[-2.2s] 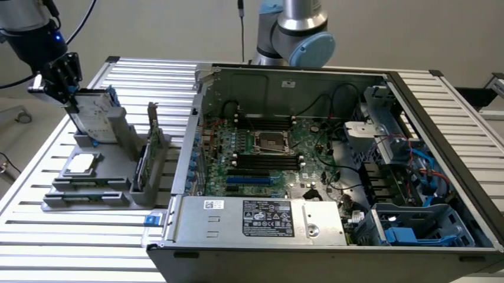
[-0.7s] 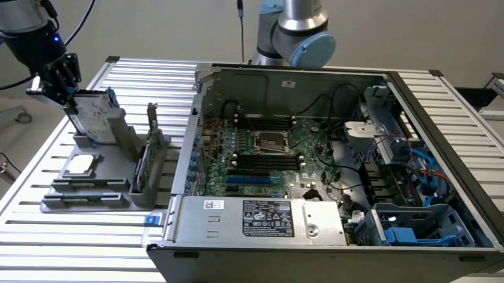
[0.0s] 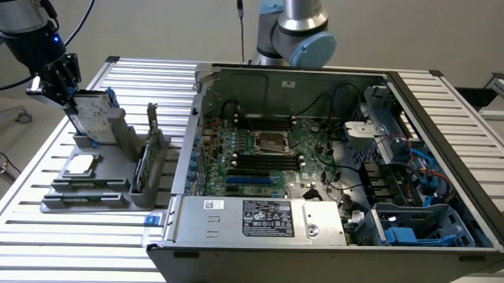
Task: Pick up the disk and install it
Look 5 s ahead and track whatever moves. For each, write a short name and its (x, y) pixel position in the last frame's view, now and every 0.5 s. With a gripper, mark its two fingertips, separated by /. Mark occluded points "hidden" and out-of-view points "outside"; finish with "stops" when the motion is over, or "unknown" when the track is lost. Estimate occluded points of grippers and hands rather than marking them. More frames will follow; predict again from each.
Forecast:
hard disk in blue caddy: (98, 119) (98, 118) (96, 113) (92, 107) (90, 97) (87, 88) (84, 78) (82, 69) (86, 59) (90, 52) (91, 51)
gripper: (80, 109)/(76, 116) (80, 108)/(75, 116) (77, 104)/(73, 112) (73, 97)/(68, 105) (68, 89)/(63, 96) (64, 79)/(58, 86) (60, 69)/(55, 76) (60, 59)/(54, 66) (65, 49)/(60, 56) (71, 38)/(65, 45) (72, 38)/(66, 46)

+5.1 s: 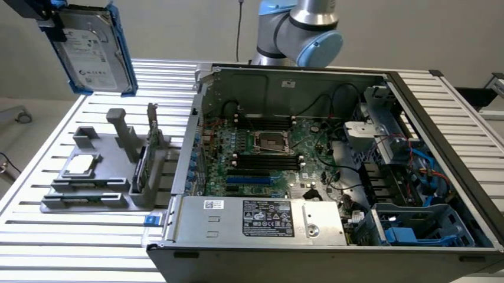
hard disk in blue caddy: (91, 51) (102, 52) (113, 51) (124, 47) (137, 45) (150, 44) (164, 43) (178, 42) (188, 44) (193, 50) (208, 53)
gripper: (71, 39)/(65, 47) (78, 43)/(72, 50) (90, 41)/(85, 48) (102, 36)/(97, 44) (114, 31)/(109, 39) (127, 27)/(123, 35) (142, 25)/(138, 33) (156, 28)/(153, 36) (167, 32)/(164, 40) (171, 39)/(168, 48) (184, 43)/(182, 53)

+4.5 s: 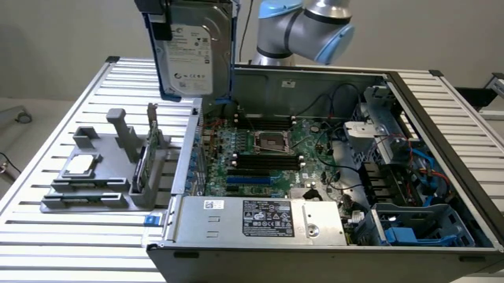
hard disk in blue caddy: (193, 50) (208, 53) (223, 55) (240, 57) (259, 59) (278, 61) (296, 63) (313, 68) (328, 74) (344, 80) (360, 87)
gripper: (171, 39)/(168, 48) (184, 43)/(182, 53) (200, 45)/(199, 55) (217, 47)/(216, 56) (234, 49)/(234, 59) (251, 50)/(252, 61) (269, 52)/(270, 63) (286, 55)/(288, 66) (304, 61)/(307, 72) (321, 68)/(324, 79) (332, 76)/(336, 88)

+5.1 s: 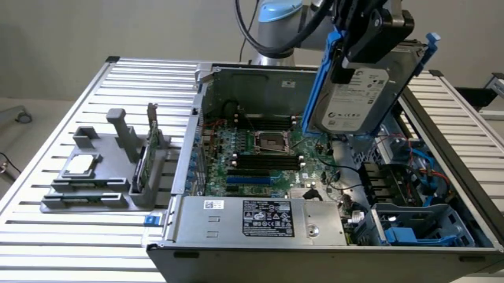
hard disk in blue caddy: (363, 88) (372, 97) (382, 106) (391, 115) (400, 124) (407, 134) (415, 145) (425, 155) (442, 163) (447, 166) (449, 169)
gripper: (334, 78)/(338, 90) (340, 87)/(345, 100) (347, 97)/(352, 110) (355, 107)/(361, 121) (363, 115)/(369, 130) (370, 125)/(376, 141) (377, 137)/(384, 154) (388, 148)/(396, 166) (408, 152)/(418, 171) (426, 156)/(436, 174) (430, 158)/(440, 176)

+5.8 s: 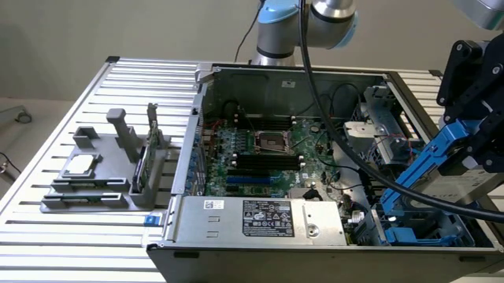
hard disk in blue caddy: (452, 173) (452, 173) (452, 173) (452, 173) (449, 176) (446, 179) (444, 182) (441, 185) (439, 187) (437, 189) (435, 192)
gripper: (430, 159)/(441, 177) (430, 159)/(441, 177) (430, 159)/(441, 177) (430, 159)/(441, 177) (429, 160)/(439, 178) (426, 164)/(436, 182) (426, 167)/(435, 185) (426, 170)/(435, 188) (423, 172)/(433, 190) (422, 174)/(431, 192) (420, 177)/(429, 194)

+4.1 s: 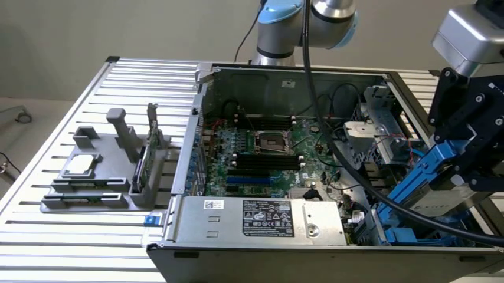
hard disk in blue caddy: (439, 188) (437, 190) (435, 192) (432, 196) (431, 199) (416, 216) (408, 224) stops
gripper: (423, 173)/(432, 190) (421, 175)/(430, 192) (419, 177)/(428, 195) (418, 179)/(427, 197) (418, 181)/(427, 199) (417, 181)/(427, 201) (414, 176)/(430, 208) (414, 178)/(430, 210) (412, 184)/(426, 212) (412, 195)/(418, 209) (410, 202)/(414, 209)

